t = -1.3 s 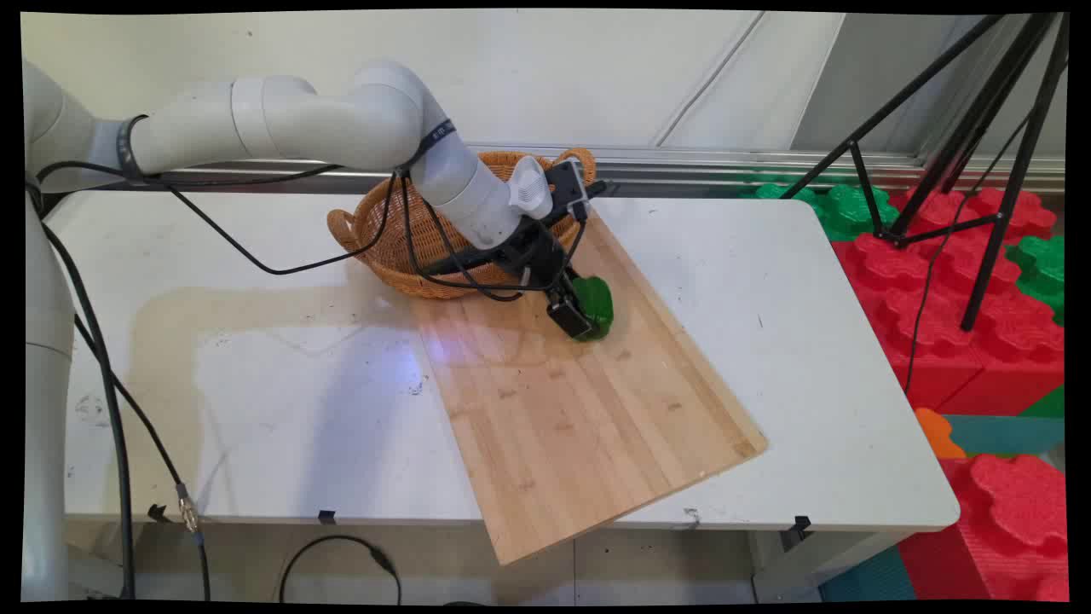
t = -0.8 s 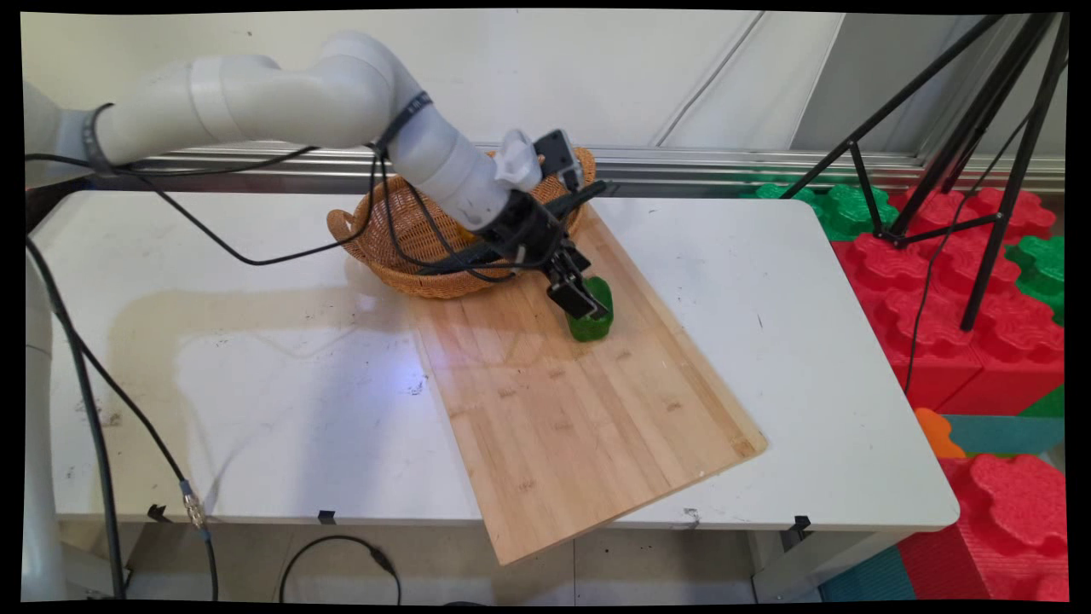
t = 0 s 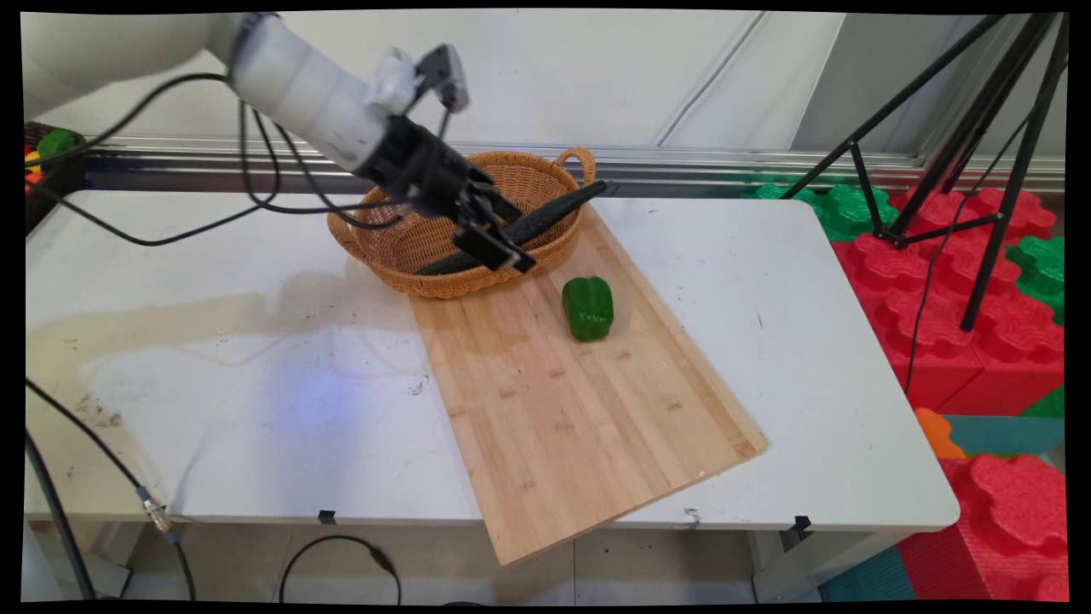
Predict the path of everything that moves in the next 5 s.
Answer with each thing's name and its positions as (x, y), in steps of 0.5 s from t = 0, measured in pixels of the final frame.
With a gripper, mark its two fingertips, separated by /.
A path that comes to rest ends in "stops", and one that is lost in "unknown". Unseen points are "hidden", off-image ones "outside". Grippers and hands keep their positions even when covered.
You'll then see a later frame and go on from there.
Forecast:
long dark green cucumber: (511, 235) (511, 235) (511, 235) (511, 235) (511, 235) (511, 235) (511, 235) (511, 234) (508, 226) (505, 218) (508, 210)
black robot gripper: (530, 266)/(518, 215) (494, 245)/(483, 195) (464, 222)/(453, 174) (441, 215)/(428, 171) (445, 230)/(430, 191) (458, 249)/(444, 214) (463, 262)/(453, 231) (460, 265)/(457, 240) (460, 258)/(457, 235) (460, 250)/(457, 231) (456, 247)/(452, 224)

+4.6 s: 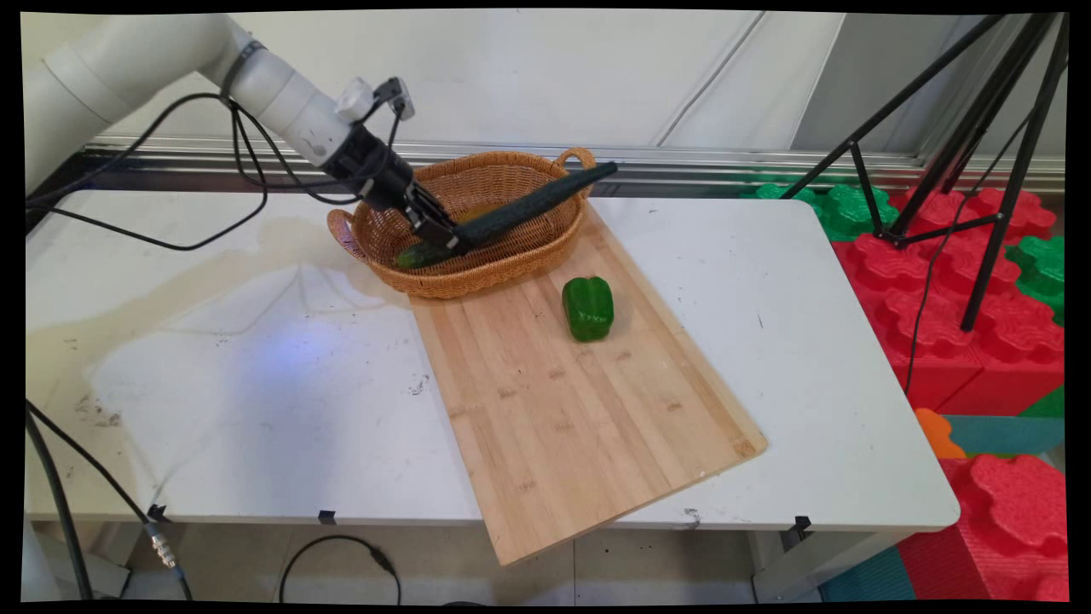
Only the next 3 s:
long dark green cucumber: (505, 217) (509, 209) (513, 201) (527, 253) (545, 306) (560, 342) (568, 356)
black robot gripper: (460, 249)/(457, 230) (455, 247)/(450, 223) (449, 244)/(444, 216) (456, 292)/(452, 260) (476, 339)/(473, 308) (500, 372)/(497, 341) (511, 385)/(508, 355)

